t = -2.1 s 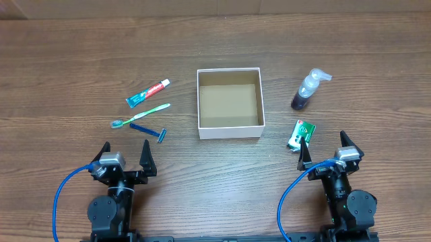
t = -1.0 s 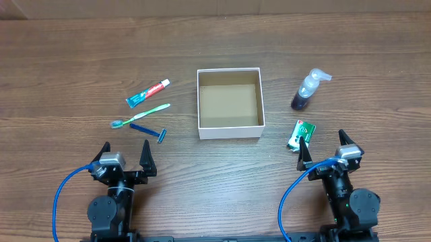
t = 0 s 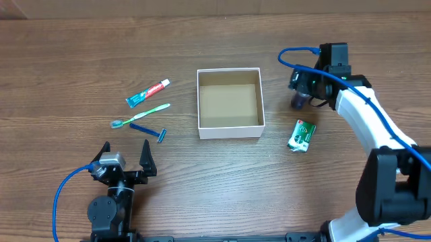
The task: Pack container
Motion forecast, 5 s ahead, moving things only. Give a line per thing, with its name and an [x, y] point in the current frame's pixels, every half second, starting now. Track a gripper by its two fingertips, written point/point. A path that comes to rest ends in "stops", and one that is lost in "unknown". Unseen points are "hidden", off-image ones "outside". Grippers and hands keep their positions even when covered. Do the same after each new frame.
clear pump bottle with dark liquid: [307, 90] [304, 89] [238, 87] [213, 89] [209, 93] stops
green soap packet: [302, 135] [302, 135] [302, 135] [302, 135] [302, 135] [302, 135] [302, 135] [301, 135] [295, 103] [260, 88] [236, 96]
robot's right gripper: [293, 75]/[318, 82] [300, 75]/[313, 76] [233, 78]/[246, 74] [208, 78]/[221, 75] [199, 76]/[220, 72] [275, 44]/[312, 50] [293, 114]/[322, 128] [295, 128]/[307, 134] [299, 92]/[313, 97] [233, 72]/[247, 72] [227, 85]/[251, 86]

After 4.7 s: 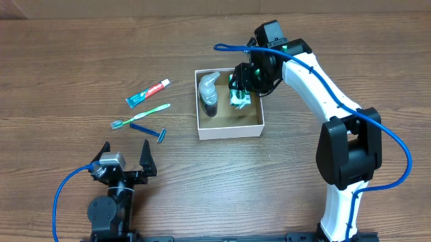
green soap packet: [240, 92] [233, 99] stops
toothpaste tube: [147, 93] [147, 93] [147, 93] [147, 93] [147, 92] [161, 93] [194, 100] [228, 107] [232, 126] stops
robot's left gripper: [105, 142]/[141, 139] [105, 142]/[141, 139] [110, 135]/[148, 137] [120, 71]/[153, 77] [130, 76]/[153, 92] [148, 78]/[151, 80] [165, 34]/[168, 35] [237, 95]/[240, 102] [193, 49]/[211, 72] [139, 96]/[167, 109] [134, 84]/[155, 105]
robot's right gripper: [231, 84]/[244, 85] [287, 39]/[320, 46] [364, 70]/[394, 91] stops

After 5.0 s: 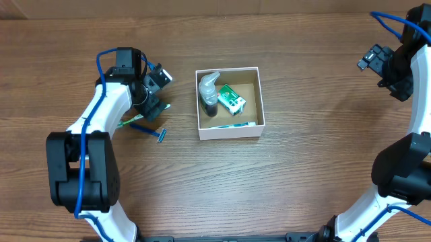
green toothbrush: [140, 116] [144, 122] [174, 88] [216, 97] [232, 119] stops
blue razor: [149, 132] [161, 136] [166, 137] hidden hidden [167, 137] [167, 137] [168, 139] [171, 145] stops
robot's left gripper: [134, 84]/[155, 105] [151, 109]/[154, 111] [148, 66]/[148, 66] [261, 95]/[261, 99] [247, 95]/[251, 107] [148, 86]/[177, 102] [157, 122]/[184, 134] [153, 122]/[173, 130] [159, 129]/[175, 135] [164, 130]/[177, 139] [165, 123]/[177, 139]

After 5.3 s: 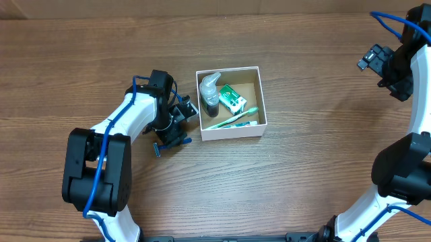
blue razor: [171, 145] [168, 140] [171, 130] hidden hidden [231, 116] stops
robot's left gripper: [165, 125]/[177, 141] [164, 135]/[167, 139] [173, 127]/[174, 127] [168, 72]/[169, 72] [229, 89]/[231, 94] [214, 69]/[241, 106] [106, 117]/[160, 142] [71, 136]/[123, 138] [111, 130]/[152, 139] [119, 137]/[156, 145] [119, 137]/[156, 146]
robot's right gripper: [364, 70]/[393, 91] [364, 70]/[393, 91] [364, 70]/[393, 91] [364, 70]/[393, 91] [364, 70]/[394, 91] [364, 70]/[394, 91] [364, 70]/[393, 91] [363, 70]/[393, 91] [363, 70]/[393, 91] [363, 70]/[393, 91] [339, 30]/[376, 48]

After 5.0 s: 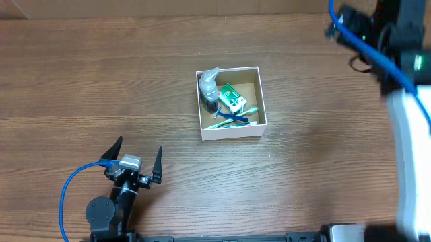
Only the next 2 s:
robot's right gripper: [336, 11]/[375, 28] [333, 101]/[371, 103] [312, 132]/[346, 133] [309, 134]/[343, 134] [309, 134]/[343, 134]

